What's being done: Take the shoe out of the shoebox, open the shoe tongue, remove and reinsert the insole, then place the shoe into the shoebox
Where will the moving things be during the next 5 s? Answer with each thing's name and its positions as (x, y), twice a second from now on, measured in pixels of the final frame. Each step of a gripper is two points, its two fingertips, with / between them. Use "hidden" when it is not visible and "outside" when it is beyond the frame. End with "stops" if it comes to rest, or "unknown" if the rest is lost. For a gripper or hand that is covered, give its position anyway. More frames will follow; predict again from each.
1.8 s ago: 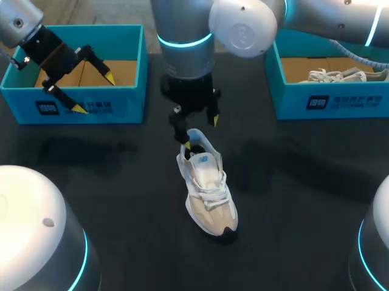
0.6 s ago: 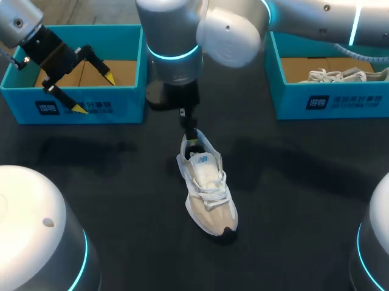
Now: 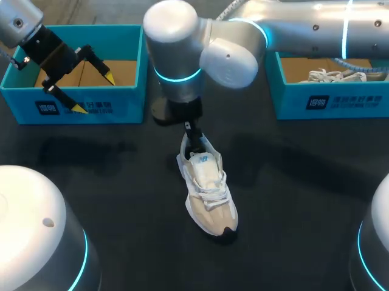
beige and white sneaker: (207, 184) (206, 182) (205, 181) (210, 166) (214, 152) (218, 146) (222, 143) (238, 127) (272, 90) (287, 78) (296, 72)
robot's right gripper: (197, 148)/(190, 124) (197, 146)/(192, 130) (194, 142)/(193, 139) (195, 126)/(194, 122) (197, 99)/(196, 95) (197, 95)/(197, 90) (197, 95)/(197, 90) (223, 77)/(222, 73) (260, 43)/(259, 39) (266, 39)/(265, 35) (274, 31)/(273, 27)

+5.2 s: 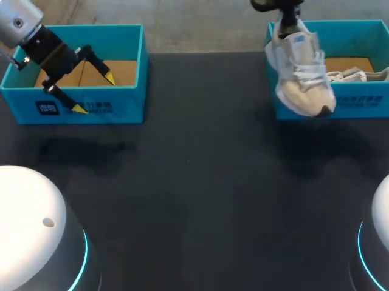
beige and white sneaker: (300, 69) (316, 62) (333, 54) (352, 47) (374, 40) (377, 35) (364, 29) (349, 18) (345, 13) (342, 14) (340, 28)
robot's right gripper: (287, 26)/(287, 23) (321, 17)/(321, 13) (330, 14)/(329, 10) (338, 9)/(337, 5) (370, 3)/outside (382, 2)/outside outside outside outside outside outside

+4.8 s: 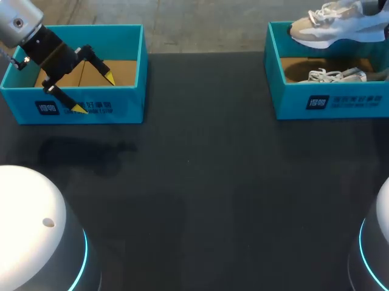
beige and white sneaker: (340, 24) (339, 36) (338, 41) (337, 45) (336, 49) (334, 53) (332, 57) (331, 59) stops
robot's right gripper: outside (388, 28)/outside (385, 34)/outside (384, 38)/(388, 37) (380, 43)/(384, 42) (378, 47)/(383, 46) (377, 52)/(381, 51) (374, 55)/(378, 54) (368, 54)/(383, 50) (361, 40)/(386, 36) (351, 30)/(381, 27)

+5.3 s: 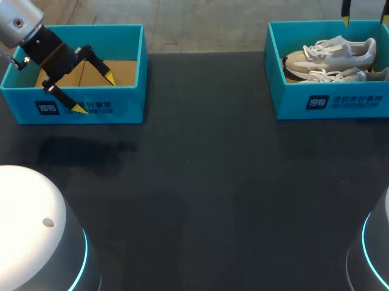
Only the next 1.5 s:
robot's left gripper: (111, 86)/(88, 111) (112, 85)/(89, 110) (114, 70)/(101, 95) (104, 67)/(104, 89)
robot's right gripper: (349, 25)/(381, 23) (350, 26)/(382, 24) (345, 36)/(377, 33) (343, 42)/(375, 38)

